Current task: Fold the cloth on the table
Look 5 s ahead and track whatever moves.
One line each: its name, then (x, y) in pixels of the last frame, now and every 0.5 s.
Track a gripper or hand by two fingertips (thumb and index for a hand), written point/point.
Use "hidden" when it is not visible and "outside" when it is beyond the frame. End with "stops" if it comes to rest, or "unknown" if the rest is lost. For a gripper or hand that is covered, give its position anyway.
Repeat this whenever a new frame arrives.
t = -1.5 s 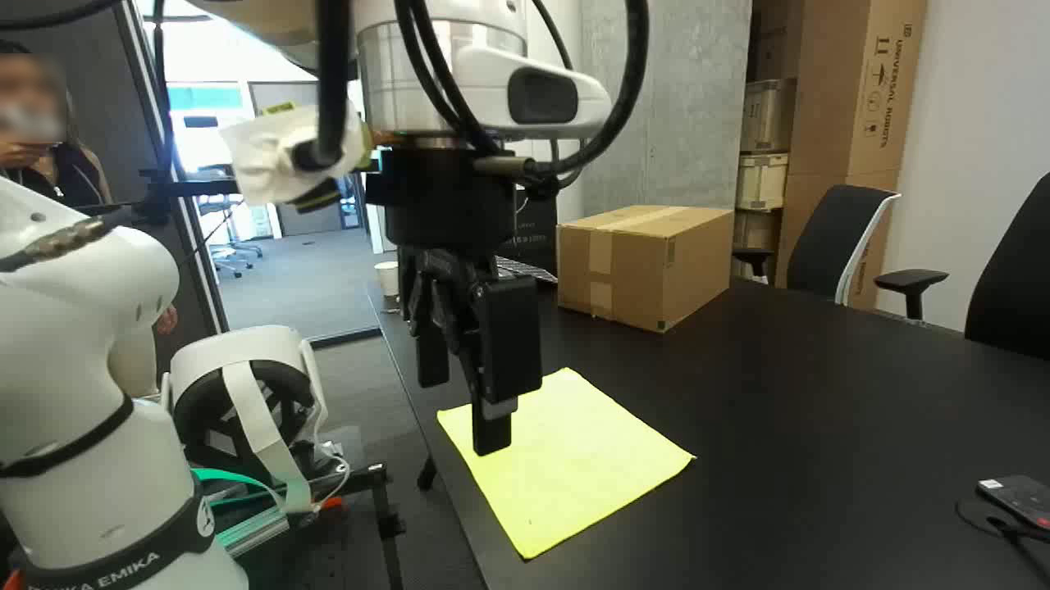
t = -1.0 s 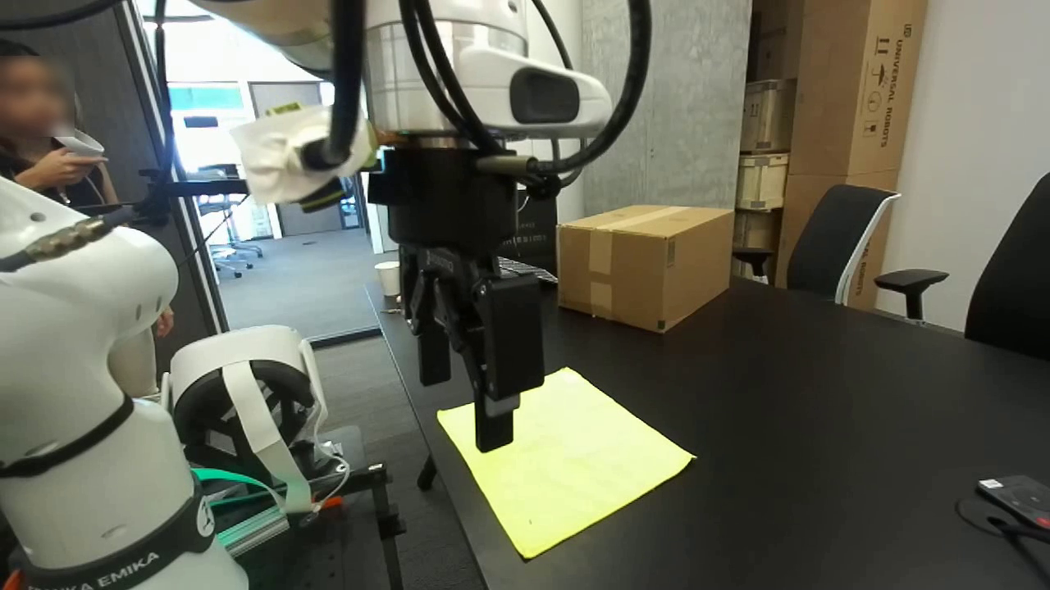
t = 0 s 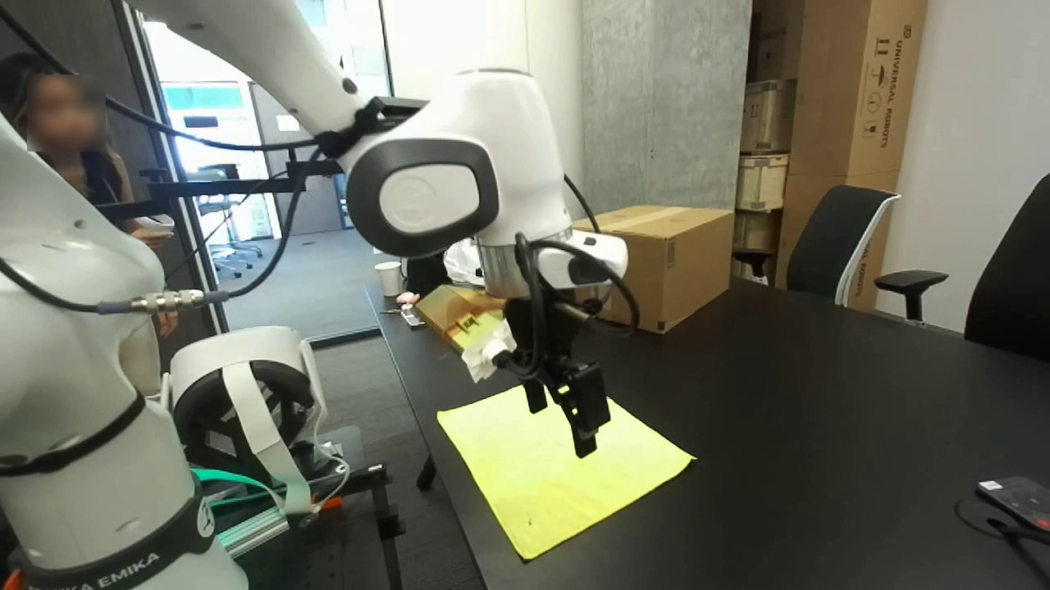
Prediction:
yellow cloth: (563, 456) (563, 456) (563, 456) (563, 456) (563, 456) (563, 456) (564, 454) (564, 451) (569, 445) (580, 439) (587, 435)
human hand on the left: (154, 228)/(172, 233) outside outside outside outside outside outside (174, 229)/(187, 236) (183, 237)/(198, 242) (191, 231)/(208, 235) (210, 224)/(227, 228)
human hand on the right: (176, 323)/(167, 336) (176, 324)/(168, 338) (177, 325)/(169, 339) (176, 327)/(168, 341) (177, 328)/(169, 343) (177, 328)/(171, 343) (185, 323)/(177, 338) (201, 323)/(193, 338) stops
gripper: (588, 450)/(542, 412) (566, 522)/(534, 473) (555, 557)/(529, 503) (547, 553)/(525, 502) (538, 560)/(515, 509) (538, 561)/(513, 510) (539, 549)/(522, 516) (533, 517)/(530, 513) (553, 497)/(549, 492) (591, 477)/(588, 475) (614, 445)/(612, 443)

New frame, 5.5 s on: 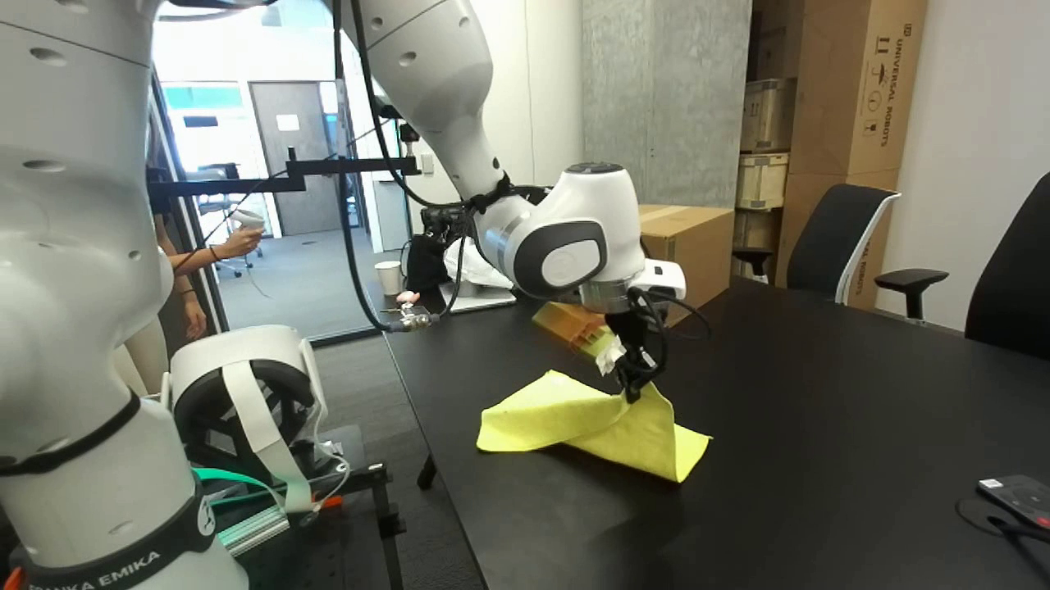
human hand on the left: (248, 228)/(262, 233) (267, 233)/(282, 238) (257, 225)/(272, 230) (233, 218)/(249, 223) (211, 217)/(227, 221) (191, 215)/(208, 220) (208, 220)/(225, 224) (217, 225)/(234, 229) (220, 230)/(236, 235) stops
gripper: (633, 401)/(630, 399) (661, 393)/(659, 391) (679, 387)/(665, 380) (676, 403)/(638, 386) (586, 442)/(547, 417) (524, 448)/(490, 424) (523, 439)/(489, 416) (522, 429)/(490, 407) (520, 423)/(488, 402) (517, 440)/(486, 417) (524, 444)/(494, 420)

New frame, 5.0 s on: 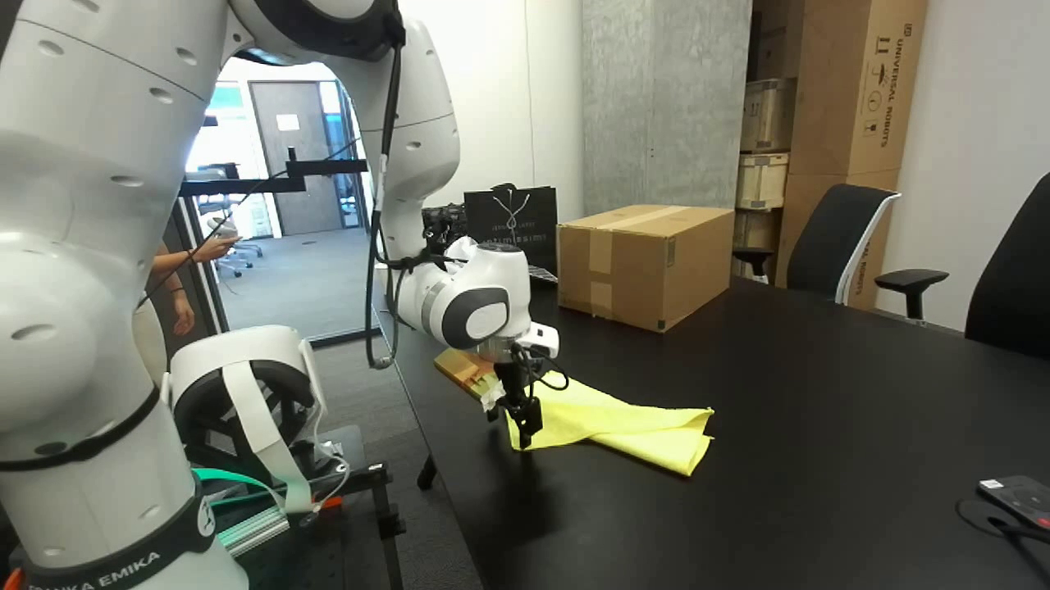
human hand on the left: (221, 238)/(238, 241) (220, 241)/(236, 246) (221, 246)/(238, 249) (215, 229)/(231, 234) (224, 224)/(240, 228) (237, 221)/(253, 225) (251, 218)/(266, 222) (262, 211)/(275, 214) (268, 204)/(281, 206) (247, 192)/(261, 195) (197, 175)/(213, 180)
gripper: (524, 444)/(494, 420) (534, 445)/(503, 421) (542, 452)/(511, 428) (538, 447)/(521, 434) (527, 434)/(525, 432) (521, 418)/(518, 416) (536, 395)/(533, 394) (542, 380)/(539, 379) (541, 359)/(539, 359) (545, 344)/(529, 345) (553, 313)/(519, 316)

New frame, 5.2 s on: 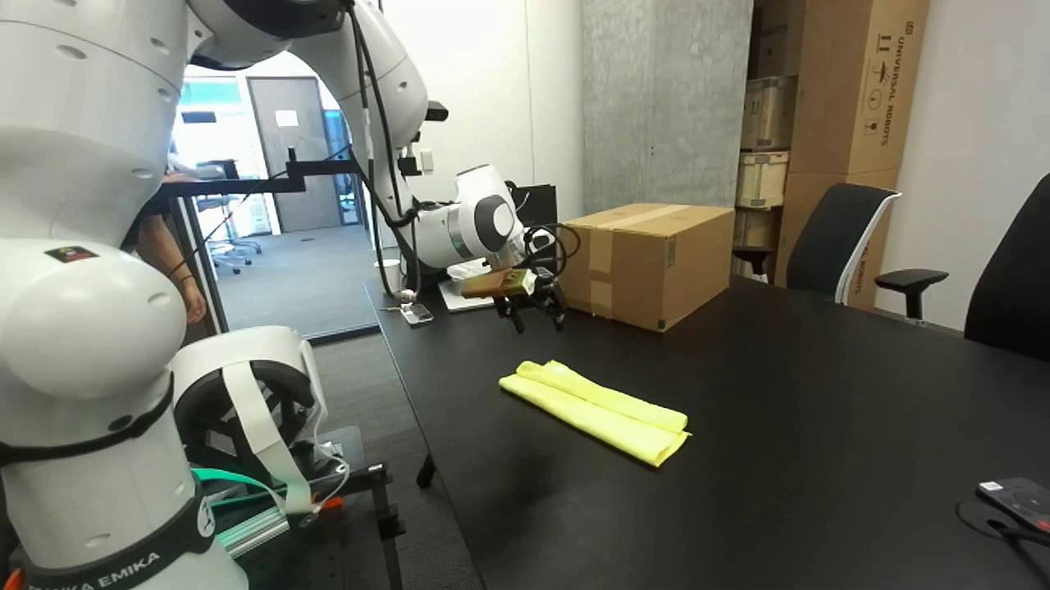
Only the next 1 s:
human hand on the left: (177, 169)/(194, 174) outside (20, 93)/(38, 98)
gripper: (560, 329)/(524, 331) (537, 390)/(497, 382) (486, 410)/(451, 384)

